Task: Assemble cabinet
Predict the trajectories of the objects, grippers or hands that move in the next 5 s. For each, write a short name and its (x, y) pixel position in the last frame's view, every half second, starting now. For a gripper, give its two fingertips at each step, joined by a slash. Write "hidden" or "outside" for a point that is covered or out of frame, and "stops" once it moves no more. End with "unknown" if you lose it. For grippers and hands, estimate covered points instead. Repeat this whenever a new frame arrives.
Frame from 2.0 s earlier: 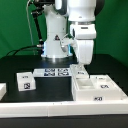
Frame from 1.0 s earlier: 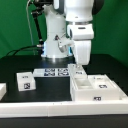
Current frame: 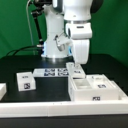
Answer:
white cabinet door with handle: (76, 70) (74, 71) (74, 71) (74, 70) (75, 70) (75, 72) (75, 72) (76, 72) (77, 71) (77, 72) (77, 73)
white cabinet body: (92, 88) (90, 89) (90, 89) (90, 89) (90, 89) (89, 89) (90, 89) stops
gripper: (77, 67)/(77, 66) (76, 68)/(75, 67) (75, 68)/(74, 67) (76, 66)/(75, 65) (76, 67)/(76, 66) (76, 69)/(76, 68) (76, 69)/(75, 69) (77, 69)/(77, 68) (78, 68)/(78, 67) (78, 69)/(78, 68) (78, 70)/(77, 69)

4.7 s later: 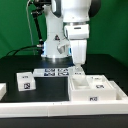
white cabinet door with handle: (77, 72) (77, 73) (78, 74) (78, 75) (80, 79) (81, 82) (82, 82) stops
gripper: (78, 69)/(78, 69) (78, 70)/(78, 69) (78, 71)/(78, 70) (79, 72)/(79, 71) (81, 77)/(81, 76) (83, 81)/(83, 80) (83, 81)/(83, 80) (83, 76)/(80, 71) (80, 65)/(83, 62) (85, 64)/(91, 61) (85, 64)/(91, 61)

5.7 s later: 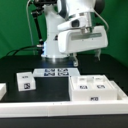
gripper: (79, 66)/(95, 62) (77, 67)/(98, 64) (73, 74)/(94, 70) (73, 75)/(94, 71) (74, 80)/(96, 78) (76, 84)/(99, 81) (76, 84)/(98, 81) (73, 87)/(96, 85) (72, 88)/(95, 86) (75, 89)/(93, 87) (85, 88)/(87, 88)

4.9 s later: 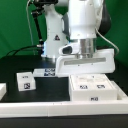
white cabinet door with handle: (82, 82) (83, 81) (83, 78) (82, 75) (80, 75) (79, 74) (81, 74) (82, 76) (83, 80) (84, 84) (84, 84)
white cabinet door with handle: (99, 81) (99, 80) (100, 77) (99, 75) (98, 74) (97, 74) (98, 74) (100, 75) (101, 80) (102, 84) (102, 84)
white cabinet body: (92, 88) (92, 87) (93, 84) (91, 81) (90, 80) (88, 79) (90, 78) (91, 78) (92, 80) (92, 82) (92, 82)
gripper: (82, 88)/(90, 87) (88, 87)/(88, 87) (88, 77)/(88, 77) (87, 66)/(87, 66) (84, 72)/(84, 72) (83, 62)/(83, 62) (84, 61)/(84, 61) (86, 55)/(87, 55) (86, 53)/(86, 53) (79, 54)/(92, 52) (67, 61)/(89, 58)

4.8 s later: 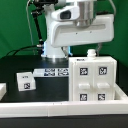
white cabinet top block: (26, 81) (26, 81) (26, 81) (26, 81) (26, 81) (26, 81) (26, 81) (27, 80) (30, 75) (40, 65) (48, 58)
gripper: (73, 58)/(95, 55) (53, 67)/(74, 64) (38, 71)/(60, 68) (35, 72)/(56, 69) (17, 74)/(38, 70) (13, 76)/(35, 73) (14, 83)/(35, 80) (18, 83)/(33, 81) (19, 83)/(33, 80) (31, 69)/(45, 66) (40, 59)/(55, 56)

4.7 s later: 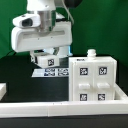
white cabinet top block: (46, 60) (50, 56) (58, 47) (68, 40) (76, 38) (84, 39) (89, 41) (94, 44) (95, 45) stops
gripper: (37, 62)/(52, 60) (40, 59)/(55, 56) (45, 51)/(60, 48) (61, 40)/(77, 38) (63, 39)/(79, 38) (73, 41)/(91, 39) (80, 44)/(97, 42) (84, 46)/(102, 44) (85, 48)/(102, 46) stops

